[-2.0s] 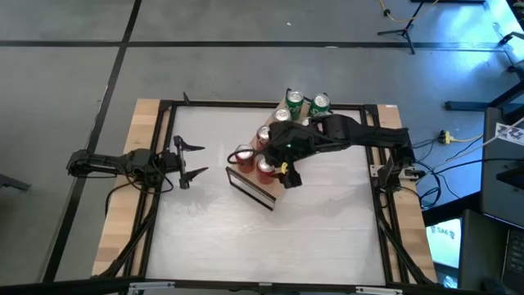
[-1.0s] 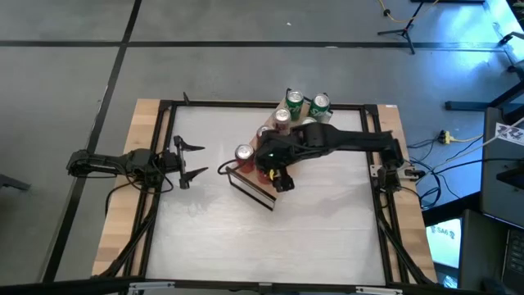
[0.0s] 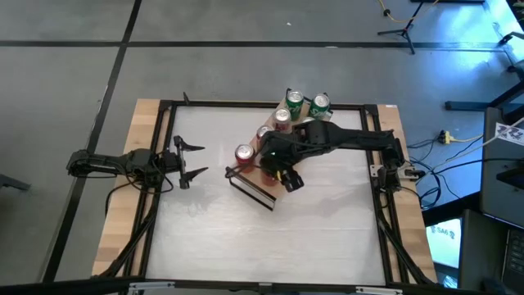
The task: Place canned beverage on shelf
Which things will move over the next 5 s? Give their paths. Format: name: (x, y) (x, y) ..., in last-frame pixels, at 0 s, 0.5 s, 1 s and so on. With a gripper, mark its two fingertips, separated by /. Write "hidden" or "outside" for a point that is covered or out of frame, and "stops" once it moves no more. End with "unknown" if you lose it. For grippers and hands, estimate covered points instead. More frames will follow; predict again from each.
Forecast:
robot's right gripper: (274, 179)/(267, 161) (279, 179)/(266, 164) (281, 179)/(268, 164) (280, 178)/(268, 163) (280, 178)/(268, 163) (280, 178)/(268, 163) (280, 179)/(267, 163) (282, 180)/(267, 162) (281, 179)/(267, 161) (285, 174)/(271, 155) (300, 168)/(290, 145)

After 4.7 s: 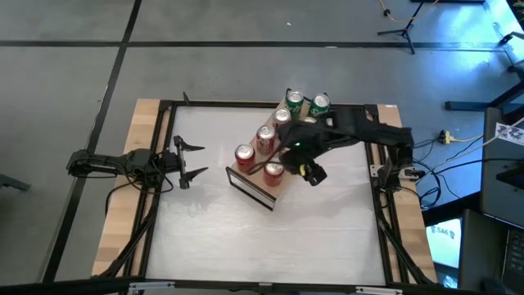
robot's right gripper: (291, 173)/(278, 152) (309, 162)/(301, 143) (328, 153)/(327, 152) (332, 152)/(331, 152) (343, 153)/(343, 153) (336, 156)/(336, 156) (338, 156)/(338, 156) (335, 159)/(335, 159) (330, 162)/(330, 162) stops

